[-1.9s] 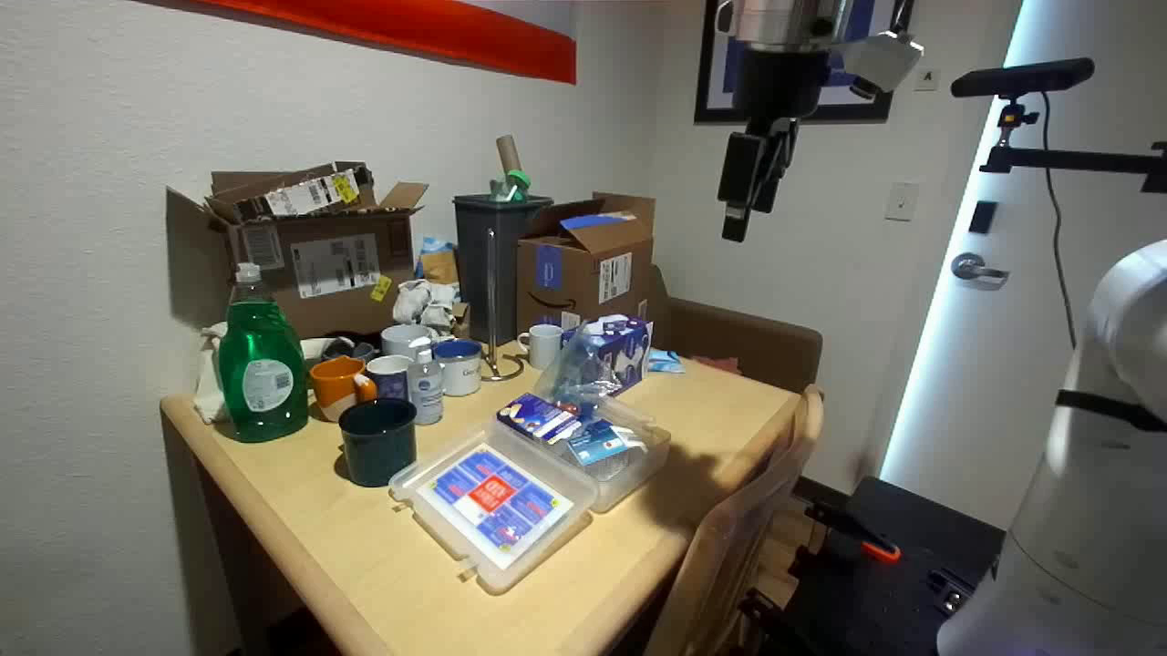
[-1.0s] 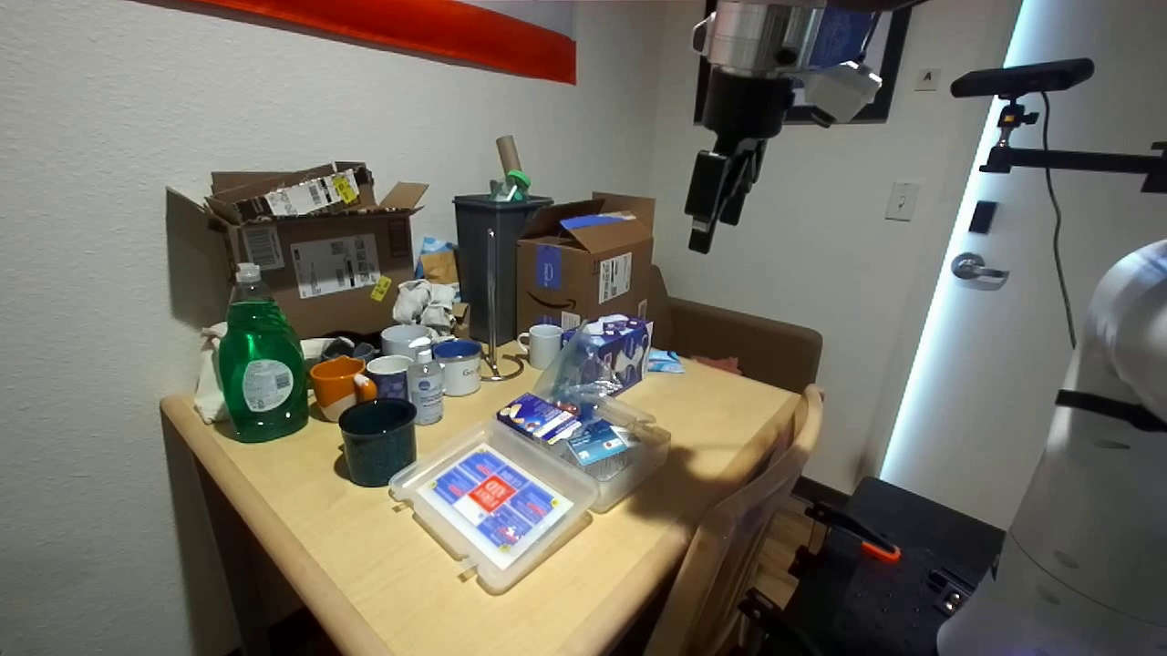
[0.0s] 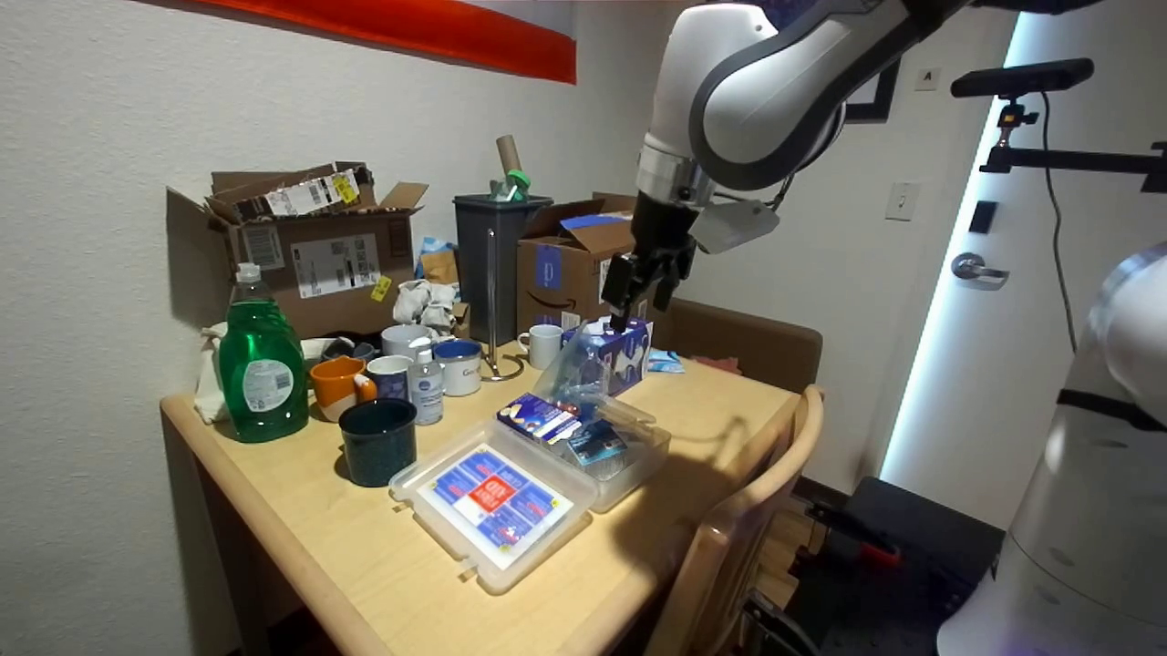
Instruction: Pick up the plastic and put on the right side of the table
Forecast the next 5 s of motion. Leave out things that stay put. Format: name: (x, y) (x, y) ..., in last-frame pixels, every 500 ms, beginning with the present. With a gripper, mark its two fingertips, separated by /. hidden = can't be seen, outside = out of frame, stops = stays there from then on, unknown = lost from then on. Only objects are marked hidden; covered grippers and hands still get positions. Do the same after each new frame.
clear plastic bag with small items: (573, 374) (573, 374) (573, 374) (573, 374) (573, 374) (573, 375) (575, 375) (576, 372) (582, 364) (603, 327) (632, 290)
gripper: (656, 308)/(618, 327) (636, 317)/(594, 333) (621, 322)/(579, 338) (616, 335)/(574, 351) (608, 346)/(568, 362) (601, 347)/(562, 363) (583, 357)/(566, 365) (577, 361)/(576, 361) (584, 339)/(584, 339) (608, 292)/(607, 292) (641, 256)/(641, 257)

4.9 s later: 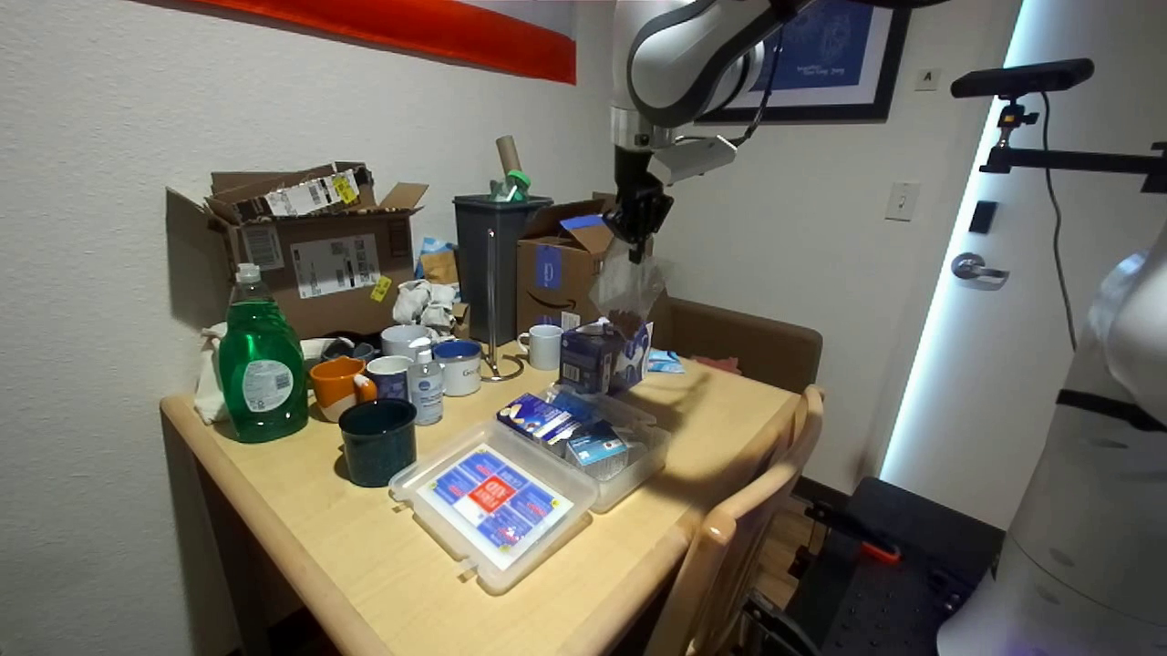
clear plastic bag with small items: (625, 293) (678, 271) (686, 290) (690, 312) (695, 333) (689, 352) (683, 370) (678, 381) (678, 377) (675, 361) (667, 362)
gripper: (635, 260)/(635, 260) (686, 238)/(685, 238) (710, 245)/(710, 245) (713, 278)/(713, 279) (700, 310)/(699, 311) (710, 327)/(709, 327) (697, 342)/(697, 343) (690, 358)/(690, 358) (692, 358)/(689, 360) (696, 325)/(681, 339) (696, 281)/(677, 299)

